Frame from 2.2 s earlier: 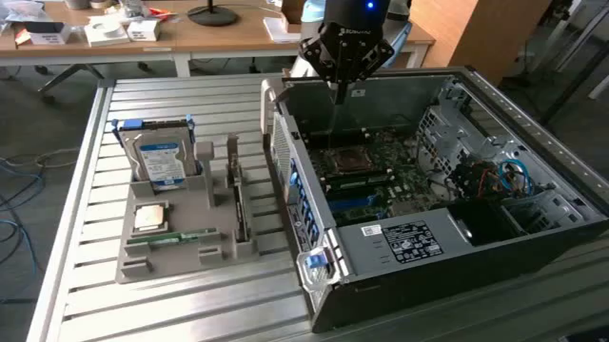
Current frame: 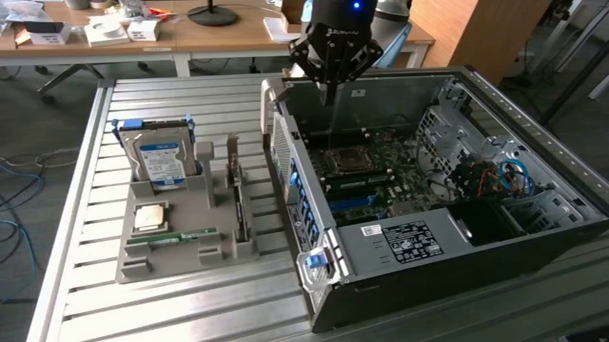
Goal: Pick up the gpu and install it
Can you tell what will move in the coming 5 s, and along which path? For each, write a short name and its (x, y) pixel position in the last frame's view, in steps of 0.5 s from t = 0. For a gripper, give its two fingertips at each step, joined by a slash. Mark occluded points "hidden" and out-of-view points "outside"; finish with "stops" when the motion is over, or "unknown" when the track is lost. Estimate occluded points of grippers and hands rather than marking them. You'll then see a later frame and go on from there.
black two-finger gripper: (327, 105)/(331, 105) (320, 105)/(324, 105) (313, 106)/(317, 106) (305, 106)/(310, 106) (299, 107)/(304, 107) (294, 107)/(299, 107) (290, 107)/(295, 107) (284, 108)/(289, 108) (277, 108)/(282, 108) (271, 109)/(276, 109) (265, 110)/(271, 110)

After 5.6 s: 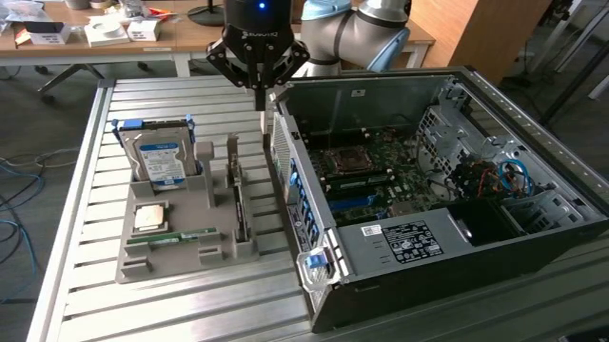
black two-finger gripper: (258, 110)/(264, 110) (254, 110)/(260, 110) (250, 111)/(255, 111) (245, 111)/(251, 111) (240, 112)/(245, 112) (236, 112)/(241, 112) (233, 112)/(239, 112) (232, 113)/(238, 113) stops

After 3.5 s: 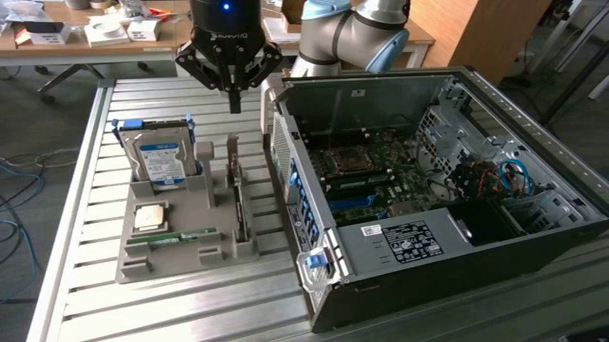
black two-finger gripper: (232, 113)/(238, 113) (232, 114)/(238, 114) (233, 116)/(238, 116) (233, 117)/(239, 117) (233, 119)/(239, 119) (233, 120)/(239, 120) (234, 122)/(240, 122) (234, 124)/(240, 124) (234, 127)/(240, 127) (234, 131)/(240, 131) (234, 135)/(241, 135)

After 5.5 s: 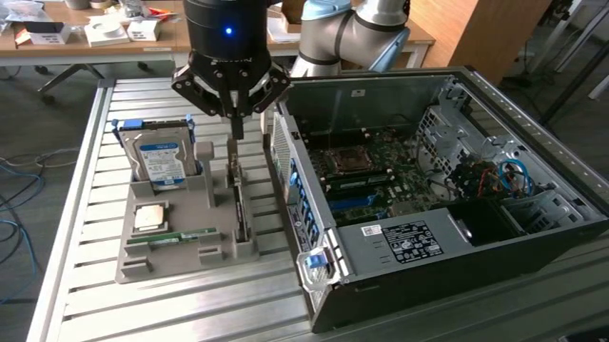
black two-finger gripper: (235, 139)/(241, 139) (235, 142)/(241, 142) (234, 144)/(240, 144) (233, 145)/(239, 145) (233, 145)/(238, 145) (232, 145)/(238, 145) (229, 146)/(241, 145) (222, 146)/(248, 144) (219, 146)/(251, 144) (218, 148)/(252, 146) (219, 152)/(252, 149)

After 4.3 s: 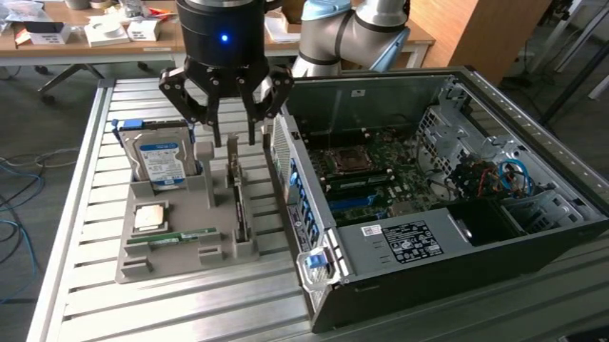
black two-finger gripper: (218, 146)/(252, 144) (218, 150)/(252, 148) (219, 154)/(252, 152) (219, 158)/(252, 155) (220, 161)/(252, 159) (220, 165)/(252, 162) (220, 168)/(252, 165) (221, 172)/(252, 169) (221, 175)/(252, 173) (222, 179)/(252, 177) (222, 182)/(252, 180)

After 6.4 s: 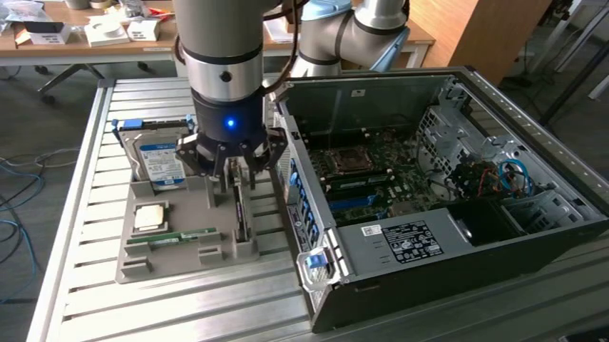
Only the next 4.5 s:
black two-finger gripper: (224, 191)/(253, 189) (224, 194)/(253, 192) (224, 196)/(253, 194) (225, 199)/(253, 197) stops

